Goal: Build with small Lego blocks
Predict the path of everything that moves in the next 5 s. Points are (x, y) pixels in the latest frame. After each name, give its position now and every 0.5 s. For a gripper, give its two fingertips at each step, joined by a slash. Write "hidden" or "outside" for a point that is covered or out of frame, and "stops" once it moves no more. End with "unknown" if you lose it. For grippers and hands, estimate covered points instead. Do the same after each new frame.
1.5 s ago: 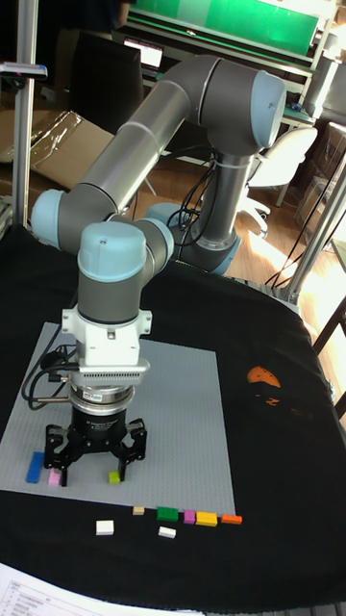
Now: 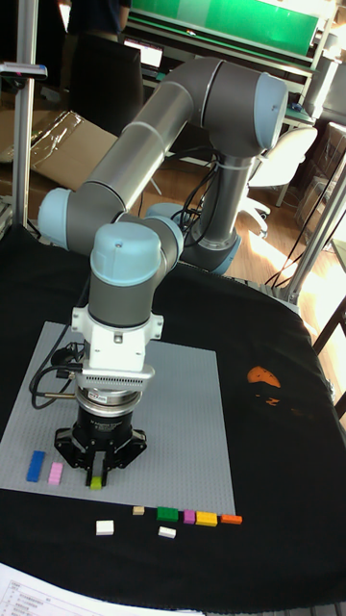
lime green Lego brick: (96, 483) (94, 485) (93, 486) (91, 488) (91, 486) (92, 483) (92, 481) (92, 480) (92, 480) (93, 481) (93, 483)
black two-finger gripper: (89, 485)/(104, 486) (87, 486)/(103, 488) (85, 488)/(101, 490) (83, 489)/(99, 492) (84, 487)/(100, 489) (85, 484)/(100, 487) (85, 482)/(101, 485) (85, 481)/(101, 484) (85, 481)/(101, 483) (85, 483)/(101, 485) (86, 484)/(101, 486)

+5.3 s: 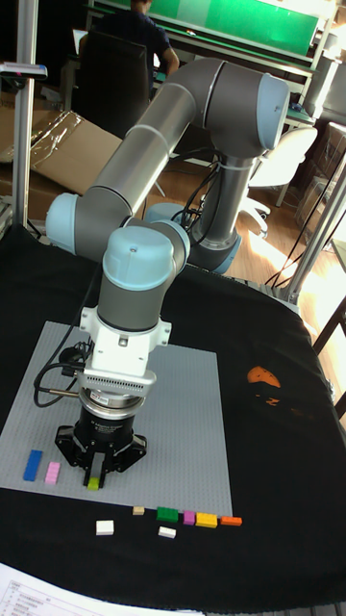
lime green Lego brick: (94, 483) (93, 484) (93, 484) (94, 486) (95, 488) (97, 491) (95, 487) stops

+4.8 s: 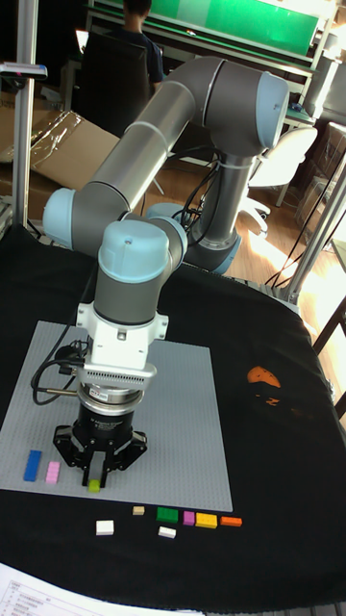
black two-finger gripper: (85, 485)/(103, 487) (86, 486)/(103, 488) (87, 487)/(103, 489) (88, 486)/(103, 488) (87, 485)/(104, 486) (86, 483)/(107, 485) (84, 482)/(110, 484) (83, 481)/(111, 483) (80, 480)/(101, 481) (77, 479)/(91, 479) (75, 478)/(85, 479)

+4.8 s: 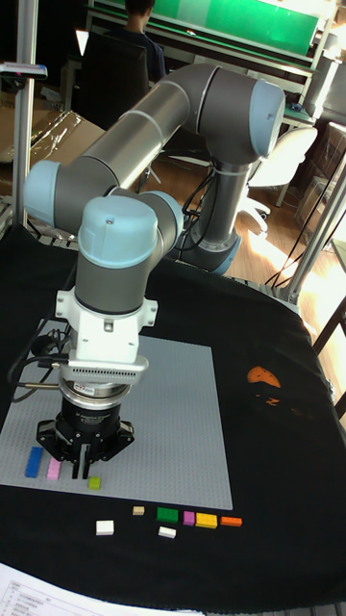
black two-finger gripper: (75, 478)/(85, 479) (75, 478)/(84, 479) (75, 478)/(82, 479) (76, 479)/(83, 480) (77, 482)/(85, 482) (82, 488)/(93, 488) (85, 502)/(100, 500) (80, 513)/(99, 507) (82, 515)/(107, 509) (84, 516)/(116, 512) (88, 520)/(120, 518)

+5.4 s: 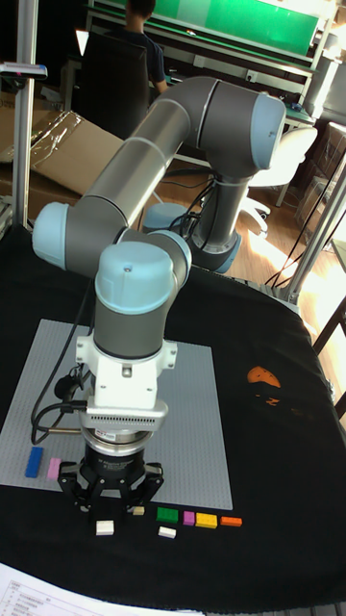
wide white Lego brick: (105, 528) (105, 528) (105, 528) (105, 528) (105, 528) (104, 528) (105, 513) (106, 498) (104, 483) (94, 467) (89, 464)
black two-finger gripper: (90, 523)/(123, 523) (91, 526)/(121, 526) (92, 528)/(119, 529) (93, 528)/(118, 530) (94, 529)/(116, 530) (94, 530)/(116, 531) (94, 515)/(116, 516) (95, 501)/(116, 502) (94, 486)/(115, 487) (84, 471)/(105, 472) (79, 467)/(100, 468)

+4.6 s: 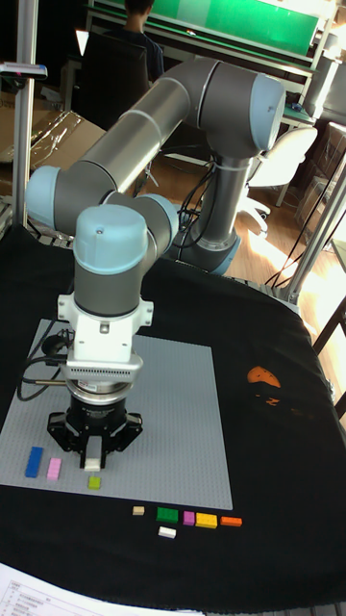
wide white Lego brick: (92, 464) (89, 463) (85, 462) (82, 461) (81, 461) (83, 460) (84, 460) (86, 459) stops
black two-finger gripper: (82, 468)/(103, 469) (79, 466)/(99, 468) (75, 465)/(95, 466) (72, 463)/(92, 464) (71, 463)/(91, 464) (73, 462)/(93, 464) (75, 462)/(95, 463) (76, 463)/(97, 466) stops

